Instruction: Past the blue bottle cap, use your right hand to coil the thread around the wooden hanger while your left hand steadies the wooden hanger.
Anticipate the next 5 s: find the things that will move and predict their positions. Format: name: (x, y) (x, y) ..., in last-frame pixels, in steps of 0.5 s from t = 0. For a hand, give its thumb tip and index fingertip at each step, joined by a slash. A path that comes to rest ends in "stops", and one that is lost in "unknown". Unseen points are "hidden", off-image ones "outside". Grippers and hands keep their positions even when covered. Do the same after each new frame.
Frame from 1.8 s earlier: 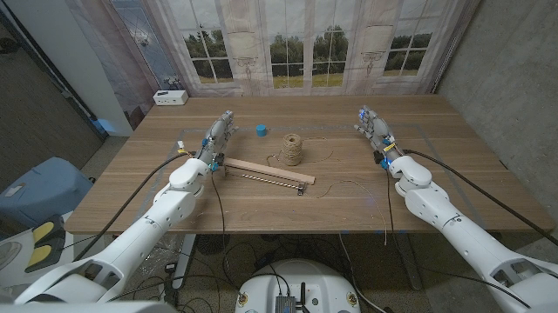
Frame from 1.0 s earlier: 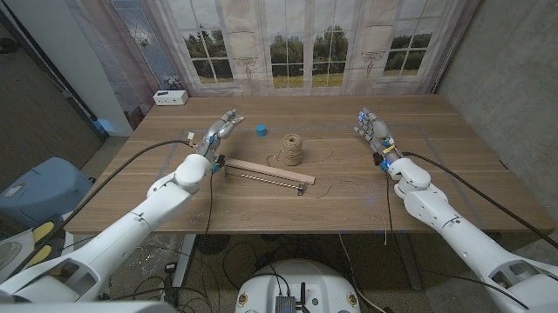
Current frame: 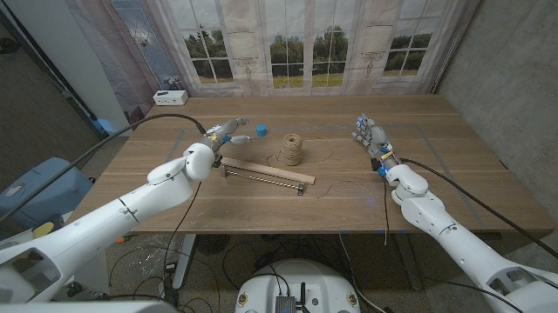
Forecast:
wooden clip hanger: (267, 173) (267, 173) (267, 173) (267, 173) (267, 173) (268, 172) (269, 170) (268, 164) (268, 164) (268, 156) (268, 147)
left robot hand: (249, 139)/(248, 121) (248, 148)/(249, 131) (248, 156)/(249, 140) (247, 161)/(250, 147) (247, 165)/(254, 153) (251, 168)/(255, 156) (252, 170)/(256, 157) (247, 166)/(255, 155) (246, 166)/(254, 155) (244, 158)/(253, 147) (243, 148)/(252, 137)

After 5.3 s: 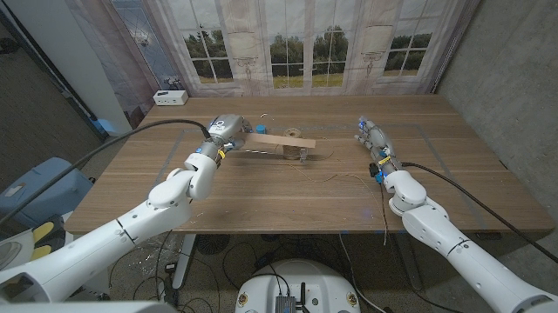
wooden clip hanger: (269, 141) (261, 131) (253, 122) (245, 112) (238, 104) (235, 100) (233, 97) stops
left robot hand: (242, 143)/(251, 130) (232, 137)/(240, 122) (222, 132)/(230, 114) (212, 126)/(219, 106) (204, 123)/(209, 100) (198, 120)/(203, 99) (194, 118)/(199, 99) stops
right robot hand: (355, 136)/(360, 126) (350, 135)/(350, 124) (344, 134)/(340, 121) (339, 132)/(330, 119) (324, 127)/(322, 118) (308, 125)/(312, 117) (296, 127)/(299, 116) (290, 127)/(289, 115) (282, 131)/(280, 116) (279, 136)/(279, 122) (276, 141)/(277, 128)

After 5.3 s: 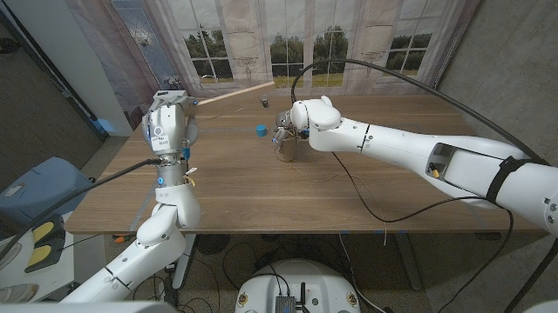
wooden clip hanger: (230, 97) (231, 97) (232, 97) (233, 101) (235, 103) (240, 102) (243, 106) (249, 108) (252, 110) (254, 112) (256, 113)
spool of brown twine: (286, 143) (291, 141) (296, 139) (307, 128) (317, 117) (322, 110) (319, 105) (313, 98) (306, 92) (300, 86) (294, 82)
left robot hand: (192, 118)/(196, 102) (193, 118)/(197, 102) (195, 118)/(199, 102) (196, 118)/(201, 102) (198, 118)/(204, 102) (203, 119)/(207, 102) (210, 118)/(213, 102) (215, 118)/(219, 103) (219, 119)/(224, 105) (223, 119)/(229, 106) (227, 119)/(233, 107)
right robot hand: (275, 143)/(276, 131) (281, 143)/(281, 131) (287, 143)/(286, 131) (300, 131)/(299, 120) (312, 119)/(312, 109) (318, 113)/(318, 101) (316, 108)/(315, 95) (308, 103)/(307, 89) (300, 98)/(300, 84) (293, 93)/(292, 79) (286, 90)/(286, 75)

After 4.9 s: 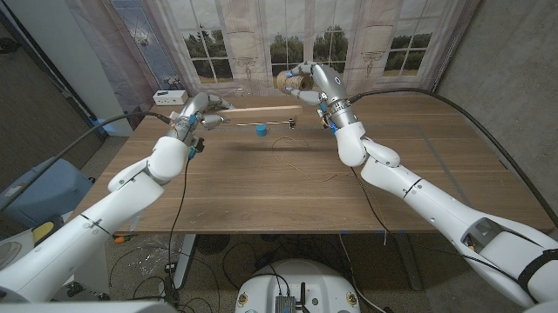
wooden clip hanger: (255, 113) (256, 112) (257, 110) (259, 104) (260, 99) (261, 93) (260, 88) (260, 92) (259, 101) (263, 114) (265, 124)
spool of brown twine: (295, 82) (289, 83) (283, 85) (280, 94) (281, 106) (285, 119) (293, 130) (305, 132) (317, 128) (321, 119) (320, 109)
left robot hand: (226, 120)/(233, 108) (230, 118)/(235, 105) (233, 115)/(237, 103) (234, 110)/(235, 97) (234, 103)/(239, 91) (233, 97)/(240, 85) (231, 94)/(237, 82) (228, 98)/(235, 85) (229, 108)/(235, 95) (235, 120)/(240, 107) (237, 129)/(243, 117)
right robot hand: (287, 90)/(287, 75) (282, 91)/(282, 75) (277, 92)/(277, 76) (276, 98)/(276, 83) (281, 108)/(278, 95) (286, 118)/(281, 107) (293, 127)/(288, 117) (304, 128)/(301, 119) (315, 123)/(316, 115) (320, 115)/(322, 106) (319, 105)/(322, 96)

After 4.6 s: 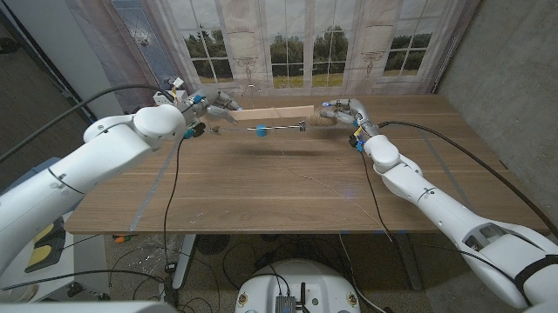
wooden clip hanger: (264, 116) (265, 126) (265, 133) (263, 135) (262, 130) (258, 121) (256, 111) (254, 103) (254, 100) (258, 98) (265, 100)
spool of brown twine: (322, 116) (319, 107) (310, 95) (299, 90) (290, 91) (286, 97) (286, 106) (289, 118) (296, 125) (306, 128) (313, 126)
left robot hand: (236, 123)/(242, 110) (237, 130)/(243, 118) (237, 137)/(244, 124) (236, 140)/(243, 126) (236, 136)/(242, 123) (235, 127)/(240, 115) (233, 118)/(237, 107) (231, 112)/(234, 101) (231, 110)/(235, 98) (235, 109)/(238, 96) (240, 113)/(243, 98)
right robot hand: (321, 113)/(323, 104) (319, 103)/(322, 94) (310, 94)/(312, 82) (300, 90)/(300, 77) (291, 92)/(289, 78) (288, 98)/(285, 83) (288, 107)/(283, 94) (291, 117)/(286, 105) (297, 122)/(291, 112) (306, 123)/(302, 114) (312, 120)/(309, 113)

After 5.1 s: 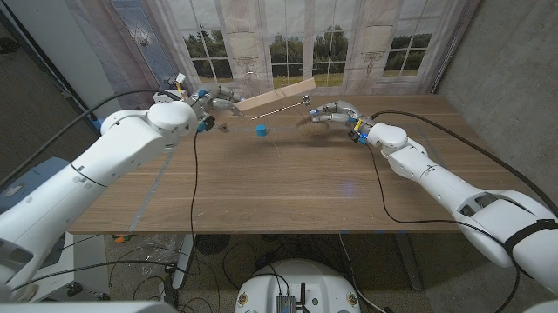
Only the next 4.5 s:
wooden clip hanger: (267, 101) (269, 111) (272, 122) (273, 130) (269, 136) (264, 136) (262, 130) (258, 127) (254, 130) (254, 139)
spool of brown twine: (314, 125) (313, 117) (313, 108) (310, 101) (303, 95) (298, 95) (296, 101) (297, 115) (298, 123) (296, 130)
left robot hand: (242, 114)/(244, 99) (243, 123)/(247, 108) (245, 131)/(249, 117) (245, 139)/(250, 125) (242, 144)/(248, 130) (239, 143)/(244, 130) (236, 139)/(241, 126) (234, 137)/(236, 124) (230, 140)/(233, 127) (228, 146)/(231, 133)
right robot hand: (313, 120)/(310, 112) (313, 112)/(312, 103) (313, 104)/(313, 94) (311, 98)/(311, 86) (306, 94)/(304, 81) (301, 95)/(299, 81) (299, 102)/(296, 88) (300, 114)/(294, 102) (298, 123)/(293, 111) (295, 128)/(289, 118)

